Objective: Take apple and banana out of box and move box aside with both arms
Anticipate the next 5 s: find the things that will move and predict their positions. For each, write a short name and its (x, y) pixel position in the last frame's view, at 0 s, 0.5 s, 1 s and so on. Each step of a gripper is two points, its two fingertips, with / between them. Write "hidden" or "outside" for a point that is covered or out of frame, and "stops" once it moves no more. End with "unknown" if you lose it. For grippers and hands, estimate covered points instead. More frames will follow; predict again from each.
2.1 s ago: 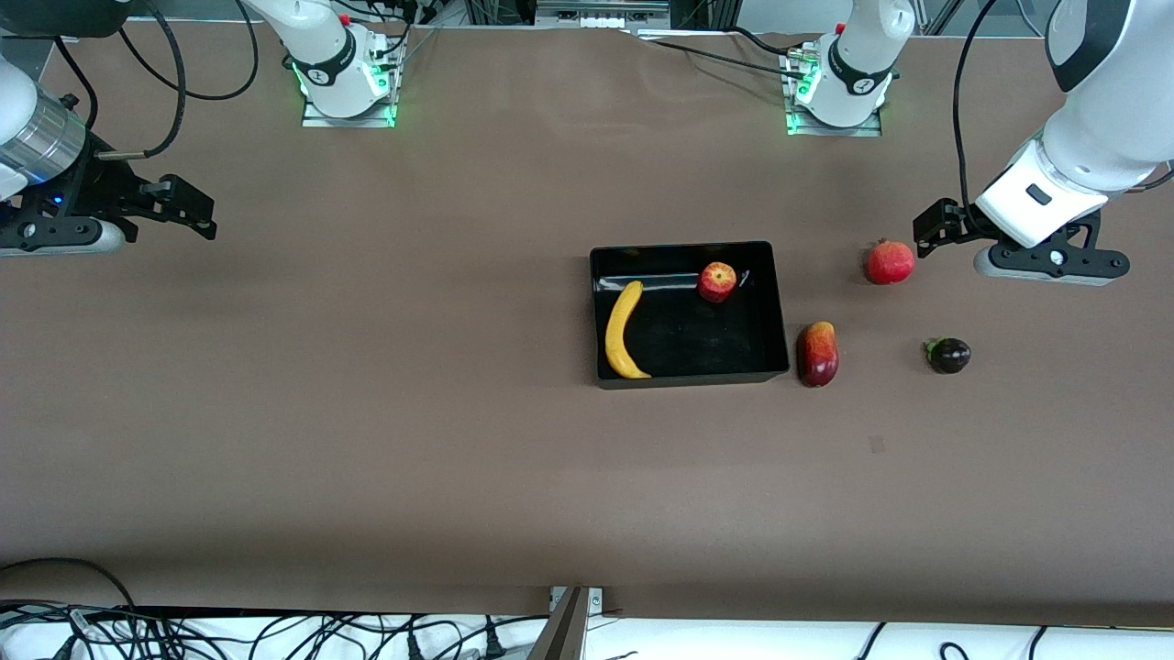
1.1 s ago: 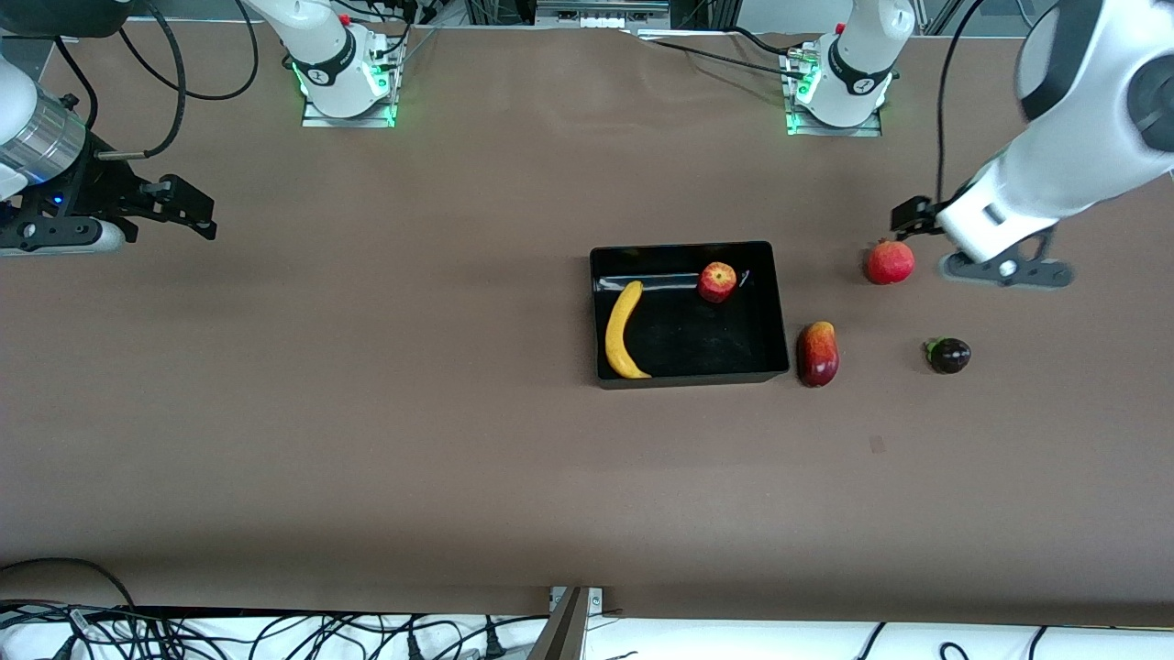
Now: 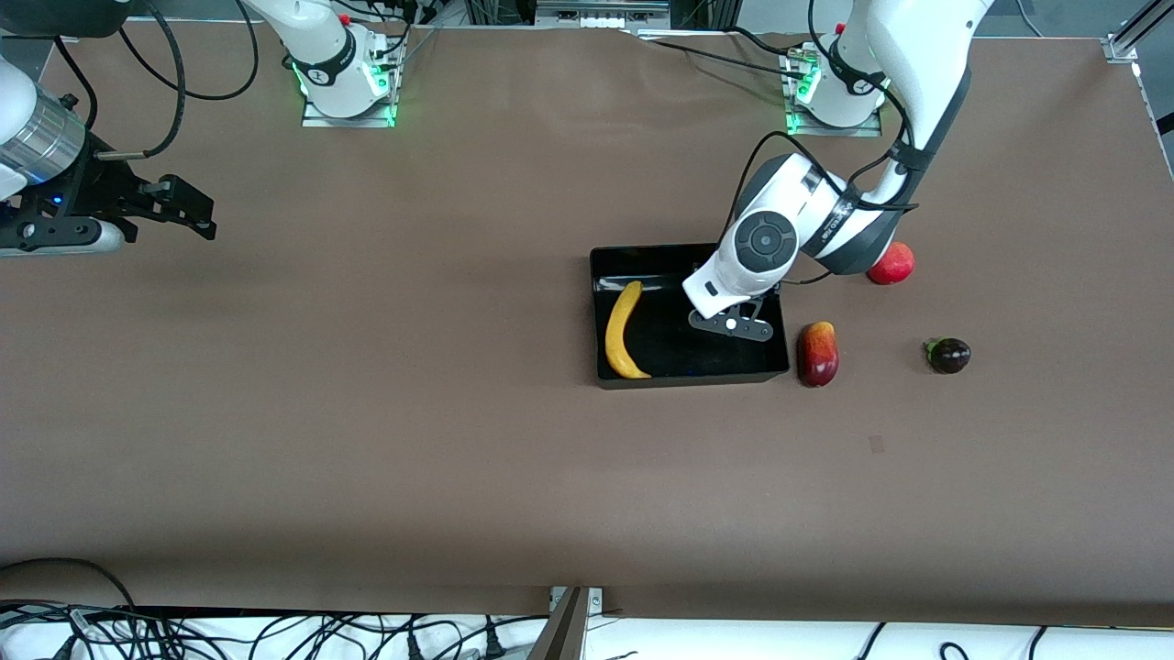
robot's left gripper: (702, 285)/(751, 294) (692, 278)/(738, 287) (696, 284)/(730, 290) (750, 282)/(789, 288) (837, 278)/(873, 290) (805, 267)/(838, 281) (807, 269)/(856, 287) (700, 274)/(753, 281) (627, 295)/(675, 295) (616, 288)/(662, 290) (611, 290)/(657, 292)
robot's right gripper: (138, 236)/(210, 233) (138, 236)/(210, 233) (138, 236)/(210, 233) (138, 237)/(210, 234) (139, 242)/(211, 240) (140, 258)/(211, 256) stops

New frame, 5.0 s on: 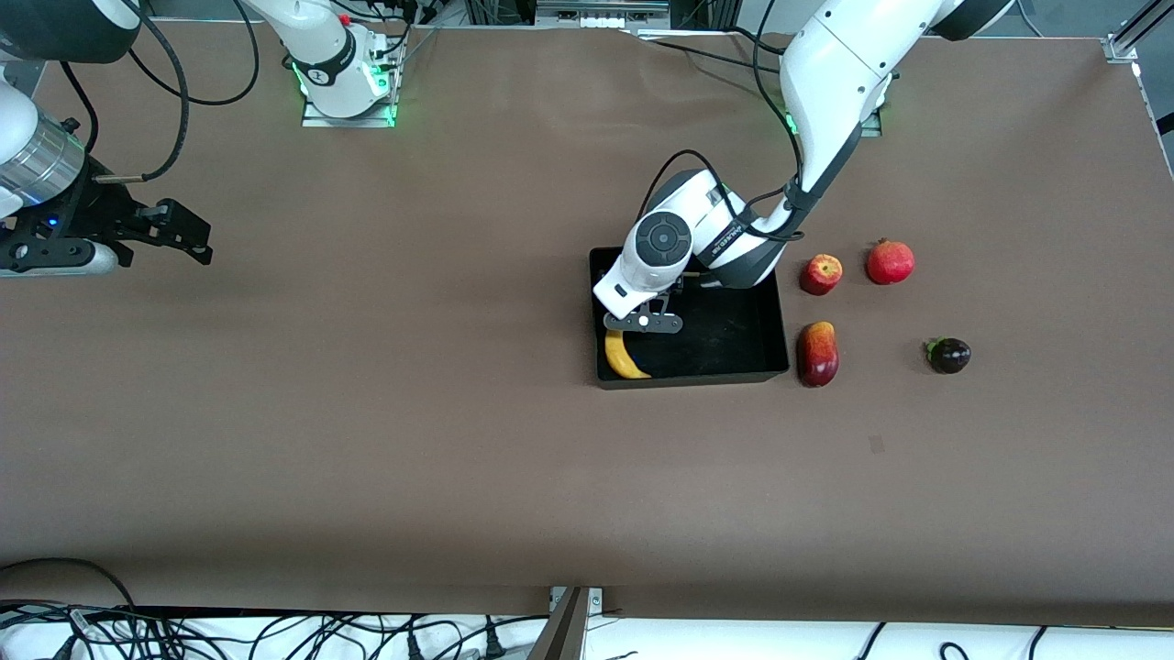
yellow banana: (622, 330) (622, 332) (650, 339) (694, 364) (756, 373) (817, 381) (871, 389) stops
black plastic box: (688, 313) (688, 313) (690, 320) (697, 349) stops
robot's left gripper: (611, 290)/(657, 292) (622, 293)/(646, 294) (627, 300)/(644, 301) (685, 306)/(704, 308) (801, 315)/(821, 319) (885, 336)/(904, 342) (870, 335)/(891, 343) (897, 325)/(952, 346) (944, 289)/(1016, 306) (962, 268)/(1037, 270) (955, 263)/(1030, 266)
robot's right gripper: (133, 260)/(206, 258) (136, 260)/(208, 258) (136, 260)/(209, 258) (136, 260)/(209, 258) (136, 260)/(209, 258) (137, 260)/(209, 258) (137, 260)/(209, 258) (136, 260)/(209, 258) (141, 260)/(213, 257) (287, 276)/(350, 261) (495, 314)/(546, 293)

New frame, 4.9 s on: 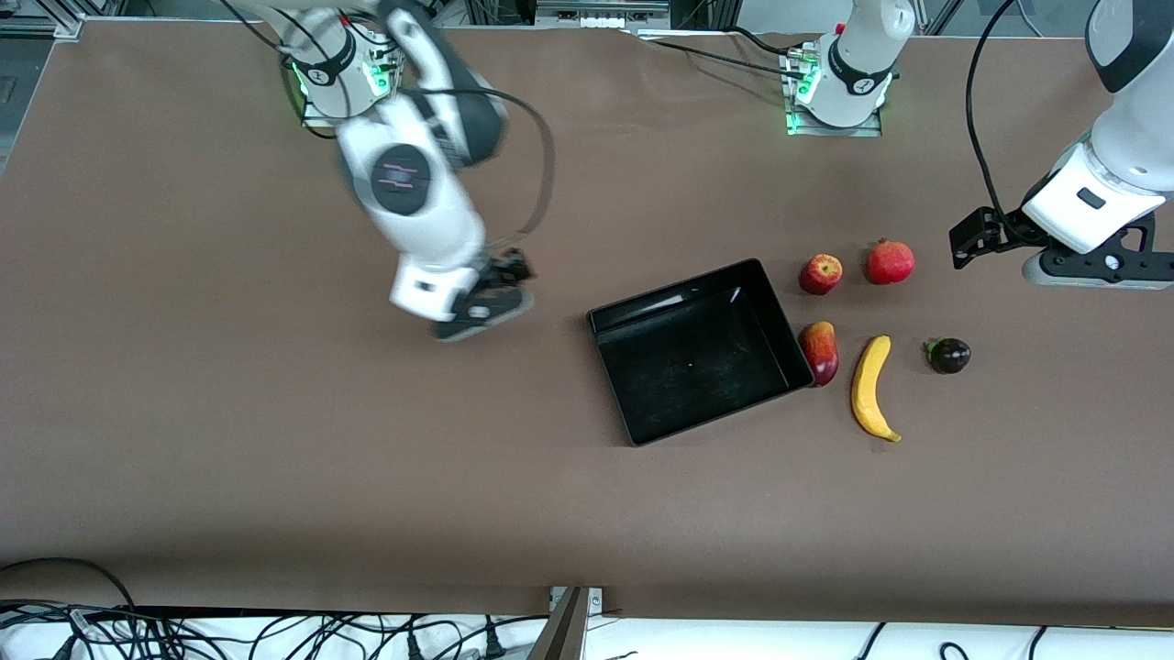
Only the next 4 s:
black plastic box: (701, 352) (701, 352) (697, 352) (647, 366) (479, 394) (337, 380) (333, 361) stops
robot's right gripper: (458, 310)/(511, 288) (570, 338)/(616, 315) (586, 348)/(611, 335) (546, 362)/(549, 361) (351, 382)/(354, 381) (227, 343)/(230, 343) (249, 323)/(252, 323) (227, 328)/(256, 325) (150, 305)/(208, 293)

